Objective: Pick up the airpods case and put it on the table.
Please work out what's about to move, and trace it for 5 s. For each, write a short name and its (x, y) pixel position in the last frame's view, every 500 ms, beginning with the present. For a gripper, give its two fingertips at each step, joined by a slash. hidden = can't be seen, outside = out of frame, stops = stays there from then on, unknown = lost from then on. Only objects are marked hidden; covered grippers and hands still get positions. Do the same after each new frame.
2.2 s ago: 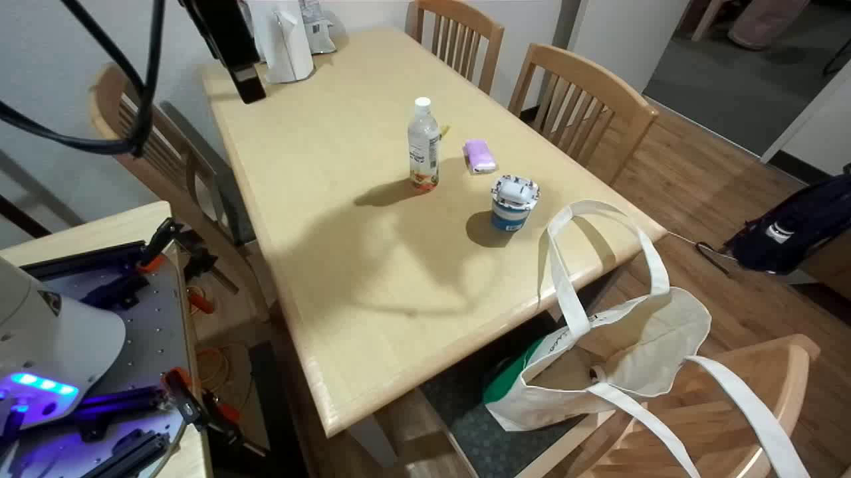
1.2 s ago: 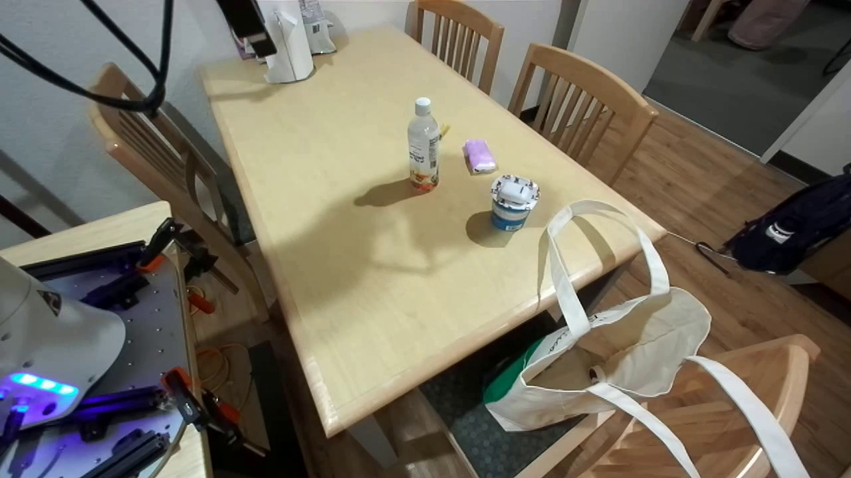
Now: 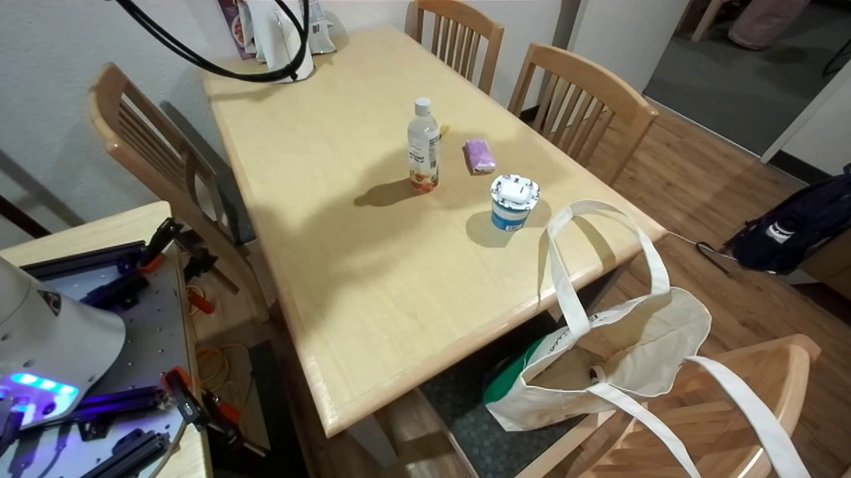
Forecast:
gripper: outside (483, 39)/outside (484, 54)/(495, 13) (453, 67)/(464, 46) (463, 66)/(474, 49) (451, 48)/(463, 41) (466, 84)/(469, 80) (479, 139)/(477, 125) (458, 152)/(457, 138) (442, 137)/(454, 123) (478, 156)/(500, 141)

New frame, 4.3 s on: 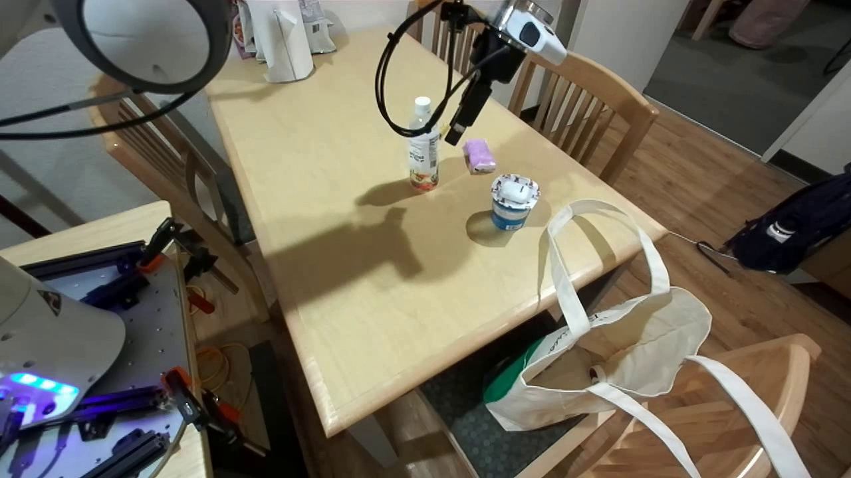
white airpods case: (515, 190) (515, 190) (515, 190) (515, 190) (515, 190) (515, 190) (516, 191) (514, 197) (511, 202) (519, 189) (538, 161)
gripper: (449, 143)/(454, 130) (455, 144)/(472, 130) (505, 164)/(533, 147) (524, 182)/(555, 165) (525, 182)/(554, 167) (509, 191)/(531, 180) (502, 197)/(514, 183) (498, 211)/(507, 199) (496, 211)/(503, 204) (505, 207)/(511, 199) (536, 175)/(539, 165)

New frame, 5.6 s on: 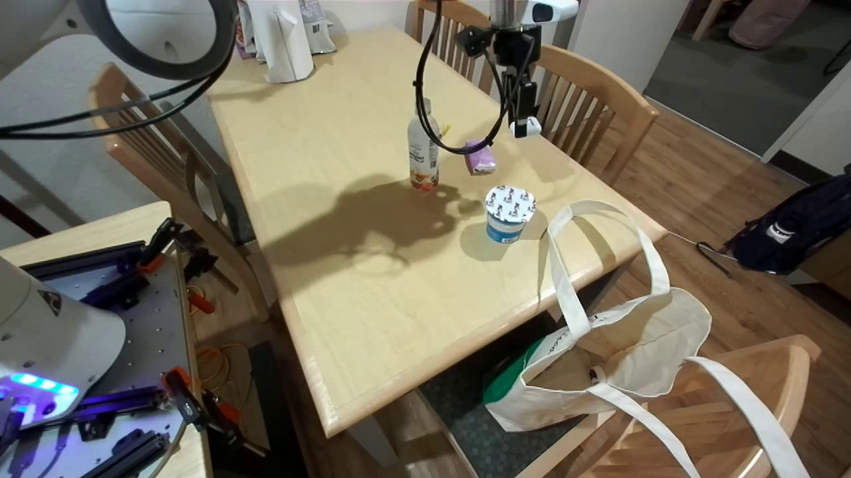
white airpods case: (525, 127) (506, 143) (502, 169) (504, 173) (500, 171) (481, 181) (469, 192) (475, 194) stops
gripper: (520, 136)/(515, 129) (499, 148)/(493, 143) (498, 181)/(491, 177) (504, 181)/(493, 177) (505, 177)/(490, 174) (491, 187)/(474, 184) (472, 199)/(455, 194) (484, 200)/(469, 195) (483, 203)/(469, 198) (489, 203)/(468, 196) (492, 203)/(467, 192)

